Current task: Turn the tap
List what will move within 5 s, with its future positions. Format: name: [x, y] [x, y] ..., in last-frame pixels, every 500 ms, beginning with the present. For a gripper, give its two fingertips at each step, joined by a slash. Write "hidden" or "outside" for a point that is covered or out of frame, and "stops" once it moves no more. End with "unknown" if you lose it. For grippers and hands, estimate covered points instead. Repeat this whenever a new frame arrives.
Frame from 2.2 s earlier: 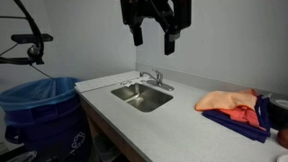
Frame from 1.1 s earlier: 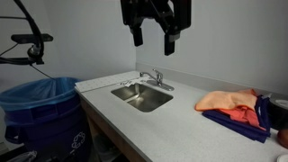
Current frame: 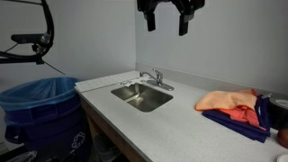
gripper: [182, 34]/[153, 31] [167, 31]/[144, 29] [153, 43]/[133, 38] [140, 70]/[124, 65] [132, 80]/[118, 77] [132, 80]/[119, 77] [136, 77]/[122, 75] [148, 72]/[135, 69] [157, 69]/[144, 67] [161, 74]/[149, 71] [167, 77]/[155, 74]

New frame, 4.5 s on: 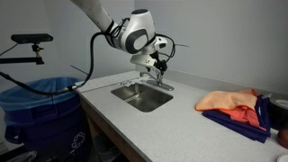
gripper: [162, 74]/[150, 71] [167, 77]/[155, 74] [169, 76]/[158, 73] [165, 76]/[155, 72] [165, 72]/[155, 69] [166, 69]/[156, 65] [167, 68]/[156, 65] [170, 64]/[159, 61] [169, 50]/[158, 48] [158, 52]/[147, 49] [152, 58]/[140, 55]

